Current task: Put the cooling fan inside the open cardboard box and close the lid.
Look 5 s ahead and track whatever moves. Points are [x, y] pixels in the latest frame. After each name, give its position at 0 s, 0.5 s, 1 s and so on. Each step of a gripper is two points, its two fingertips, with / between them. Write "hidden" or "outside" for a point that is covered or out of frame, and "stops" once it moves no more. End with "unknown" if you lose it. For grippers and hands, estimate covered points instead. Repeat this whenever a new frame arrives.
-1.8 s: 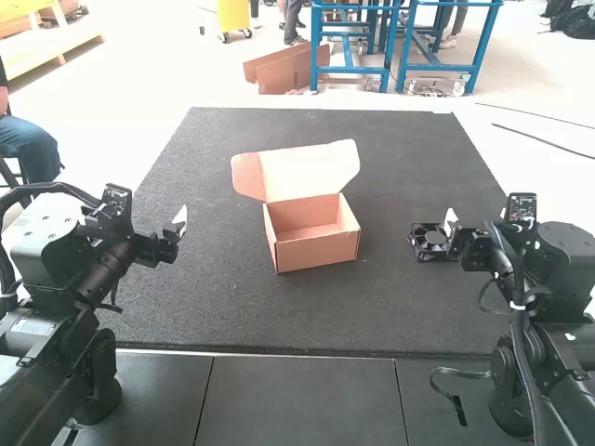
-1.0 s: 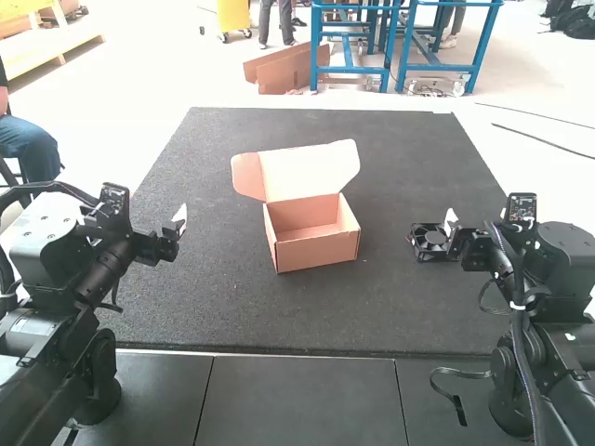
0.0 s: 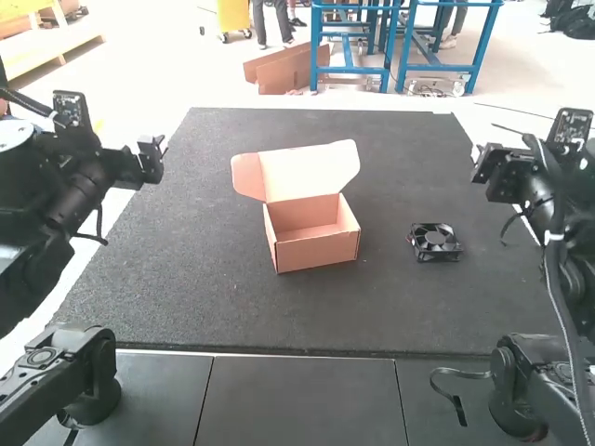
black cooling fan: [435, 242] [435, 242] [435, 242] [435, 242] [435, 242] [435, 242] [435, 242] [439, 243] [447, 217] [456, 191] [412, 178]
robot's left gripper: [111, 120]/[166, 122] [119, 133]/[172, 131] [124, 165]/[177, 163] [127, 160]/[179, 158] [129, 159]/[180, 156] [130, 162]/[181, 159] [131, 154]/[182, 151] [131, 148]/[182, 144] [129, 149]/[180, 144] [128, 152]/[179, 147] [127, 159]/[179, 154]
robot's right gripper: [481, 142]/[538, 145] [476, 121]/[532, 125] [468, 182]/[517, 181] [461, 218]/[505, 216] [461, 228]/[501, 228] [455, 231]/[493, 232] [452, 237]/[488, 238] [459, 242]/[477, 243] [464, 243]/[464, 243] [479, 191]/[479, 191] [433, 180]/[433, 180]

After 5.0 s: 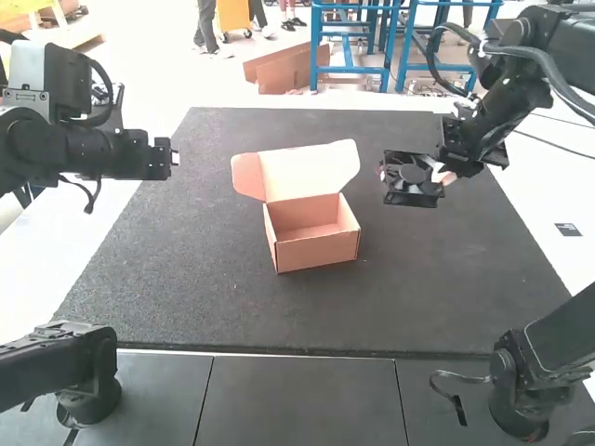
black cooling fan: [412, 178] [350, 174] [333, 181] [317, 191] [311, 208] [313, 225] [314, 232] stops
robot's left gripper: [127, 159]/[179, 154] [124, 165]/[176, 160] [124, 165]/[176, 160] [124, 162]/[176, 157] [124, 161]/[176, 156] [124, 161]/[176, 156] [131, 157]/[182, 152] [153, 161]/[199, 157] [171, 163]/[213, 159] [184, 161]/[224, 158] [213, 154]/[251, 151]
robot's right gripper: [433, 180]/[433, 180] [373, 176]/[373, 176] [352, 183]/[352, 183] [336, 186]/[336, 186] [331, 202]/[331, 202] [323, 211]/[330, 211] [302, 172]/[336, 174] [338, 126]/[374, 118] [352, 125]/[387, 117] [344, 130]/[377, 123] [335, 127]/[367, 123]

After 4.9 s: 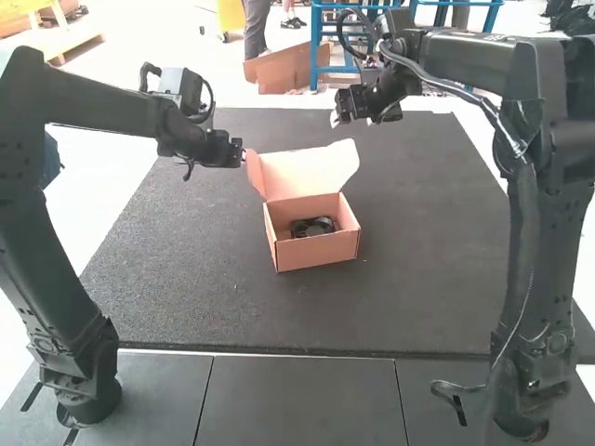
robot's left gripper: [207, 158]/[246, 155] [215, 153]/[253, 151] [216, 147]/[254, 145] [222, 148]/[260, 146] [223, 149]/[261, 147] [222, 151]/[260, 149] [232, 150]/[270, 149] [234, 156]/[273, 156] [241, 156]/[280, 158] [241, 175]/[280, 177] [238, 180]/[277, 184]
robot's right gripper: [335, 123]/[367, 119] [340, 137]/[367, 136] [340, 139]/[364, 138] [342, 141]/[359, 141] [345, 143]/[352, 143] [341, 144]/[341, 144] [345, 151]/[345, 151] [339, 158]/[339, 158] [342, 164]/[342, 164] [347, 175]/[347, 175] [343, 182]/[343, 182]

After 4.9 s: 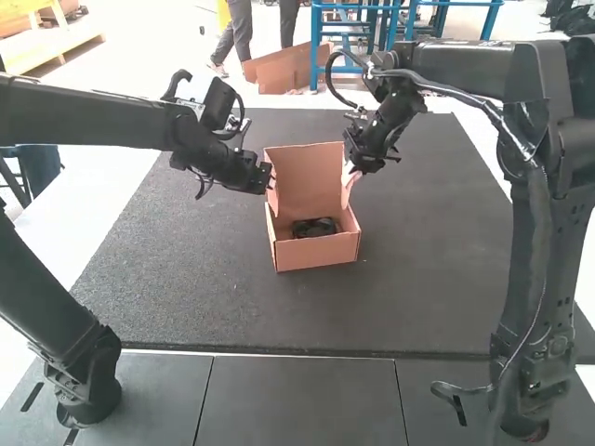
cardboard box with hinged lid: [311, 207] [311, 211] [312, 215] [312, 218] [312, 218] [312, 218] [312, 221] [312, 226] [312, 233] stops
robot's left gripper: [237, 180]/[276, 183] [238, 186]/[278, 190] [231, 193]/[272, 198] [223, 189]/[264, 194] [222, 162]/[264, 166] [225, 142]/[268, 147] [251, 150]/[292, 159] [255, 164]/[295, 176] [262, 181]/[300, 197] [260, 193]/[298, 209] [269, 202]/[306, 220]
robot's right gripper: [345, 181]/[345, 181] [342, 195]/[342, 195] [348, 205]/[348, 205] [351, 214]/[357, 214] [339, 198]/[373, 194] [378, 144]/[415, 138] [424, 127]/[470, 121] [426, 125]/[473, 122] [425, 125]/[471, 123] stops

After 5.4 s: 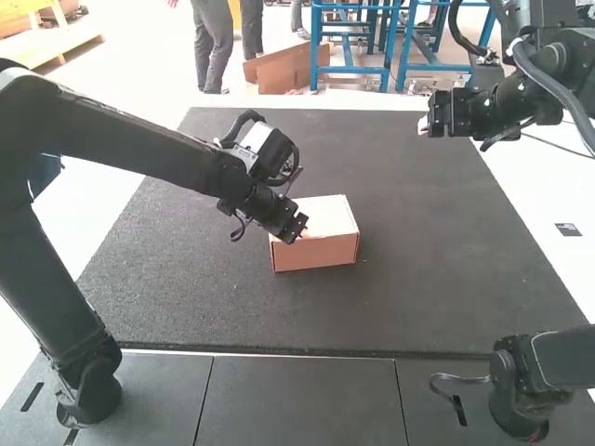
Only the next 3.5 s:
robot's left gripper: [268, 209]/[305, 227] [269, 156]/[310, 170] [238, 86]/[286, 90] [176, 125]/[224, 131] [165, 165]/[213, 179] [155, 189]/[204, 197] [116, 204]/[169, 203] [118, 203]/[170, 202]
robot's right gripper: [423, 130]/[469, 128] [421, 130]/[466, 128] [419, 107]/[465, 105] [444, 130]/[496, 126] [459, 159]/[515, 152] [468, 187]/[525, 183] [454, 217]/[505, 214] [455, 216]/[505, 215]

